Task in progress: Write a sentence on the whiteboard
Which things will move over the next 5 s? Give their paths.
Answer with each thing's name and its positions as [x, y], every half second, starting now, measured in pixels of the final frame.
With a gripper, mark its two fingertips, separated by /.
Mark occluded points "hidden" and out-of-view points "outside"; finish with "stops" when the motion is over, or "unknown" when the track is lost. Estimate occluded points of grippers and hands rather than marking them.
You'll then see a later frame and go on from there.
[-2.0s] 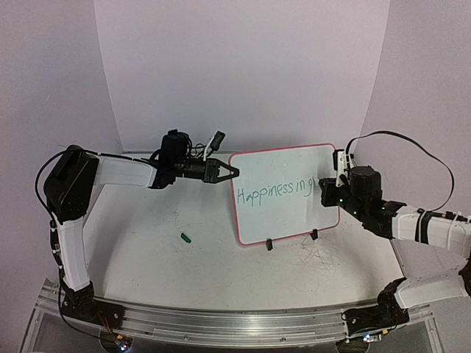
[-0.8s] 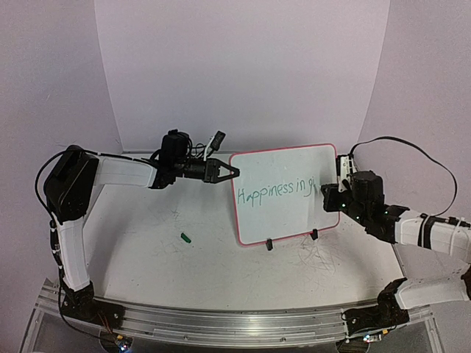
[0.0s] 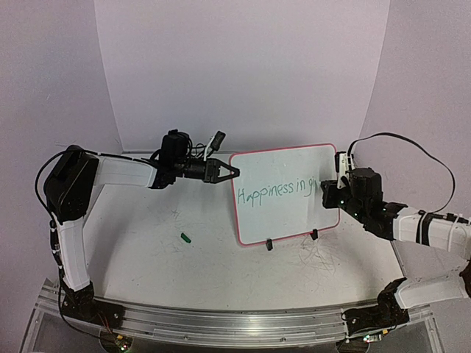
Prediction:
white marker pen: [324, 185] [324, 186] [324, 186] [325, 190] [325, 185] [327, 181] stops
right gripper: [320, 185]/[322, 182] [320, 186]/[323, 182] [321, 186]/[323, 183] [322, 190]/[324, 186] [322, 185]/[324, 181] [323, 181]/[326, 177] stops

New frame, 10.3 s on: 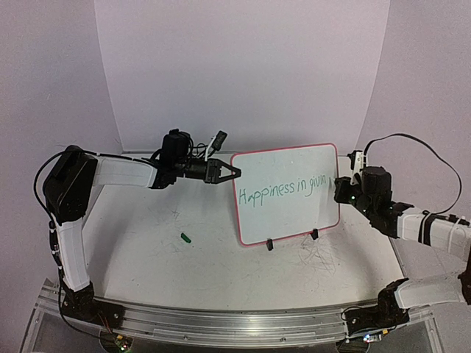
white marker pen: [338, 182] [336, 183] [335, 184] [336, 186] [336, 180] [336, 184] [335, 194] [335, 193] [340, 188] stops
right gripper: [334, 182]/[336, 178] [333, 183]/[335, 180] [332, 184]/[334, 181] [332, 186]/[334, 182] [332, 180]/[334, 177] [332, 184]/[334, 180] [331, 194]/[333, 191] [331, 193]/[334, 189] [336, 188]/[338, 185] stops

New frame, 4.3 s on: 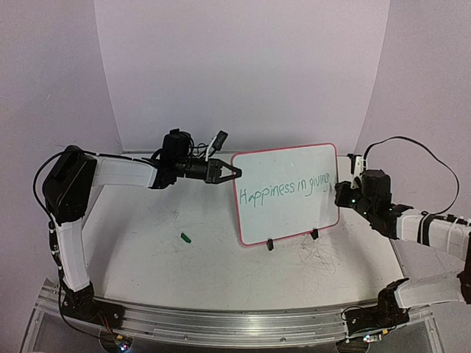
white marker pen: [339, 187] [339, 185] [338, 183] [337, 180] [337, 181] [337, 187] [337, 191] [336, 193] [342, 185] [352, 170] [342, 169]
left gripper: [241, 174]/[241, 171] [241, 174]/[241, 171] [241, 174]/[241, 171] [241, 174]/[241, 171] [241, 174]/[241, 171] [241, 174]/[241, 171] [241, 174]/[241, 171] [241, 174]/[241, 171] [242, 176]/[242, 172] [234, 170]/[234, 166] [207, 183]/[208, 179]
right gripper: [335, 187]/[337, 183] [335, 185]/[337, 182] [334, 183]/[337, 180] [334, 180]/[336, 176] [333, 181]/[336, 178] [333, 187]/[336, 183] [333, 191]/[335, 187] [332, 193]/[334, 189] [339, 185]/[341, 182] [348, 170]/[351, 167] [339, 170]/[341, 166]

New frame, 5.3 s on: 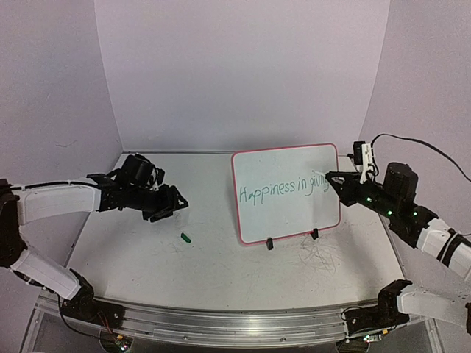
green marker cap: [185, 238] [185, 238] [185, 238] [181, 242] [176, 244] [172, 230] stops
white marker pen: [328, 176] [318, 186] [318, 191] [305, 197] [246, 220] [196, 231] [195, 233] stops
left gripper: [185, 207]/[188, 203] [178, 239]/[194, 230] [178, 241]/[188, 235] [177, 242]/[181, 239] [171, 245]/[174, 241] [167, 233]/[169, 228] stops
right gripper: [325, 177]/[327, 174] [316, 187]/[318, 183] [315, 192]/[317, 188] [303, 198]/[305, 194] [244, 221]/[245, 217] [194, 233]/[195, 229] [192, 235]/[193, 231] stops

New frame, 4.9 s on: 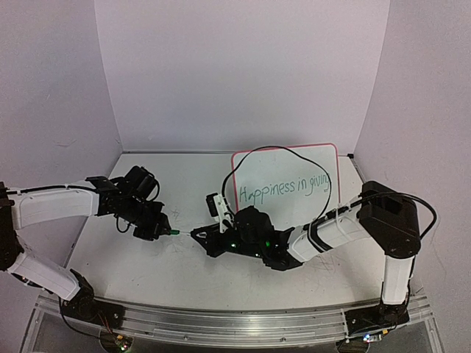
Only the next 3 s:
green marker cap: [174, 232] [171, 232] [168, 231] [175, 234] [183, 238] [192, 246] [196, 248]
white marker pen: [194, 235] [188, 234] [182, 232] [189, 236] [198, 242] [208, 254] [212, 258]
left gripper: [169, 235]/[171, 230] [167, 235]/[169, 230] [164, 233]/[166, 229] [168, 234]/[173, 219] [163, 225]/[169, 206] [146, 200]/[150, 190] [140, 159]/[141, 148]
right gripper: [191, 236]/[191, 232] [184, 235]/[185, 231] [177, 233]/[177, 229] [184, 236]/[185, 233] [192, 241]/[194, 236] [200, 247]/[206, 240] [226, 210]/[234, 205]

